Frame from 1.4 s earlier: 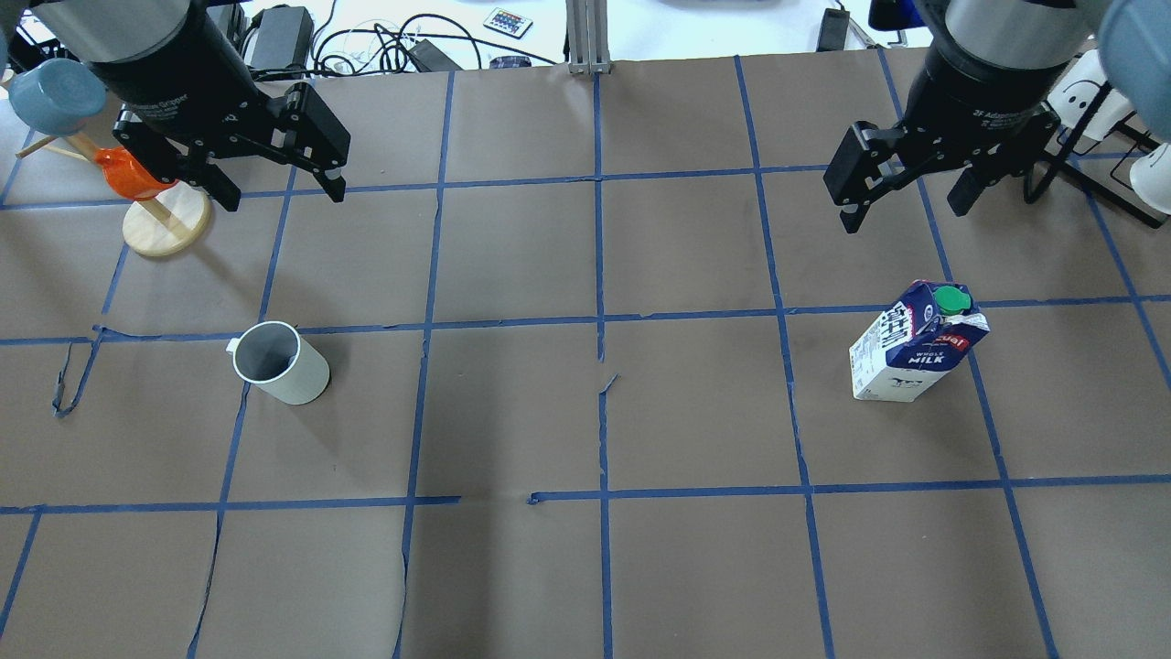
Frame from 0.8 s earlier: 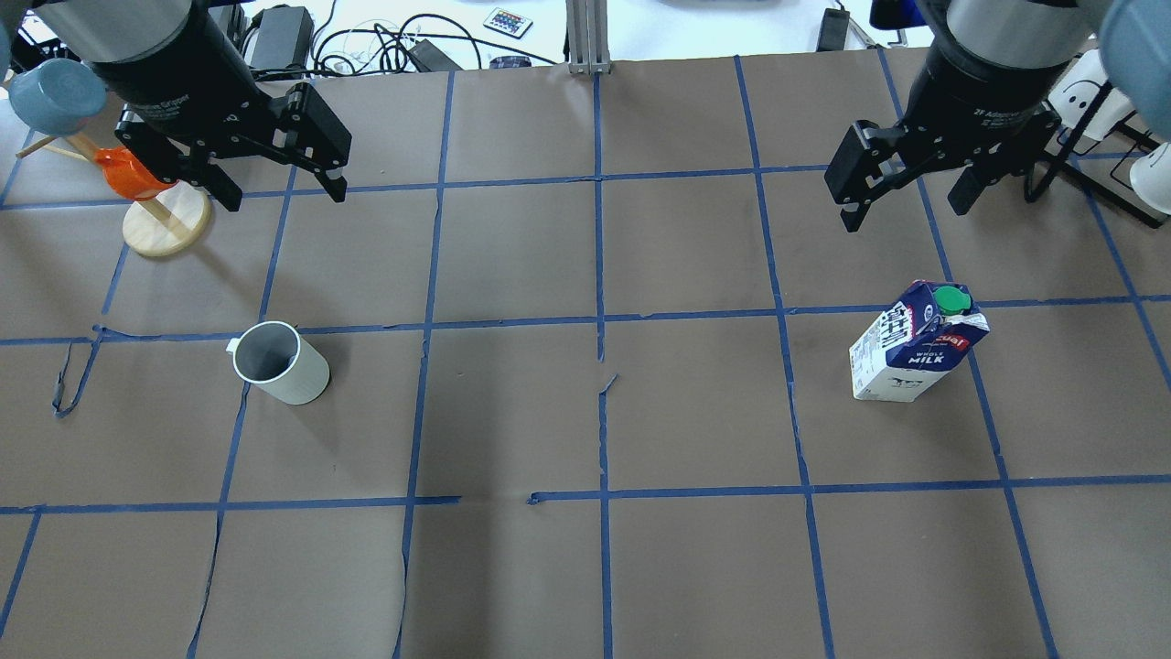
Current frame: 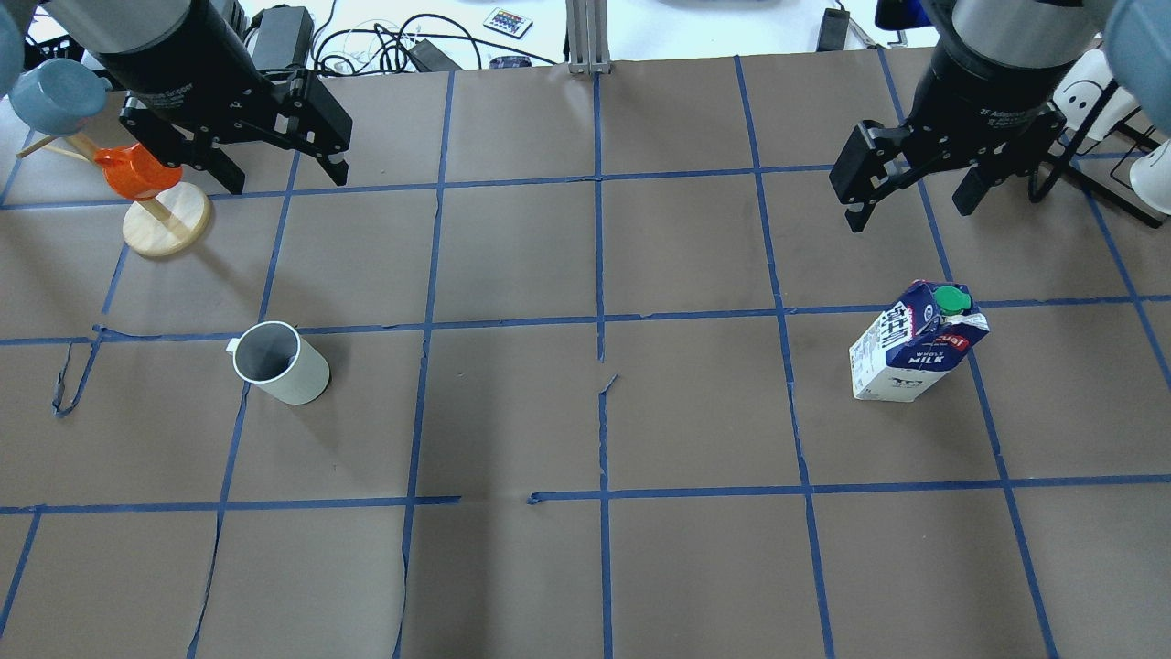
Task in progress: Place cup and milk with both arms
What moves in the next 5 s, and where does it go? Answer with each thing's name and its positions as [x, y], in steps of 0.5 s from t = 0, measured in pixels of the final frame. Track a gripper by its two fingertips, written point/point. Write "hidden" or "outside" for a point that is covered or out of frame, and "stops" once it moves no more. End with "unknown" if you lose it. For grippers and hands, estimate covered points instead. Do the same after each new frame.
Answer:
white mug: [280, 362] [280, 362] [280, 362] [280, 362] [280, 362] [282, 359] [307, 311] [392, 325] [490, 356] [588, 388] [601, 393]
blue and white milk carton: [915, 342] [915, 342] [915, 342] [915, 342] [915, 342] [915, 342] [915, 342] [914, 333] [912, 322] [911, 311] [873, 312]
robot's left gripper: [246, 189]/[341, 179] [258, 224]/[344, 214] [257, 309]/[331, 302] [270, 348]/[336, 347] [284, 360]/[337, 357] [304, 351]/[308, 351] [318, 300]/[321, 299] [437, 294]/[440, 293] [550, 335]/[553, 335] [612, 370]/[615, 369] [630, 379]/[634, 378]
robot's right gripper: [856, 222]/[956, 208] [884, 226]/[982, 218] [899, 225]/[992, 221] [913, 229]/[997, 225] [903, 266]/[980, 264] [902, 289]/[980, 288] [904, 297]/[976, 297] [916, 306]/[964, 306] [933, 301]/[966, 301] [922, 272]/[956, 274] [868, 272]/[902, 274]

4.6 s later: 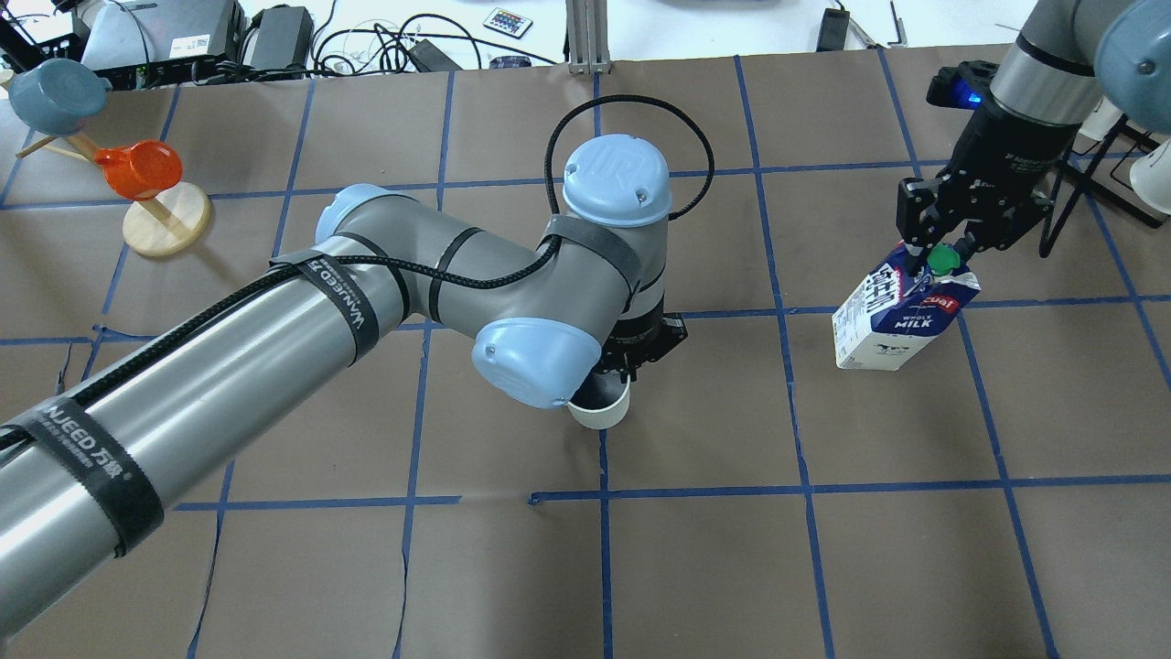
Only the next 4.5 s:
blue and white milk carton: [902, 309] [861, 314] [820, 323] [766, 341] [712, 360] [682, 372] stops
robot's left gripper: [624, 374]/[628, 374] [630, 379]/[635, 378] [581, 343]/[644, 327] [425, 230]/[514, 218] [273, 209]/[370, 199] [243, 207]/[339, 196] stops
robot's right gripper: [908, 270]/[942, 272] [856, 274]/[890, 276] [816, 283]/[850, 285] [753, 308]/[787, 309] [691, 325]/[725, 328] [672, 340]/[705, 343] [660, 328]/[728, 333] [673, 265]/[760, 272] [755, 246]/[852, 241] [819, 239]/[919, 232]

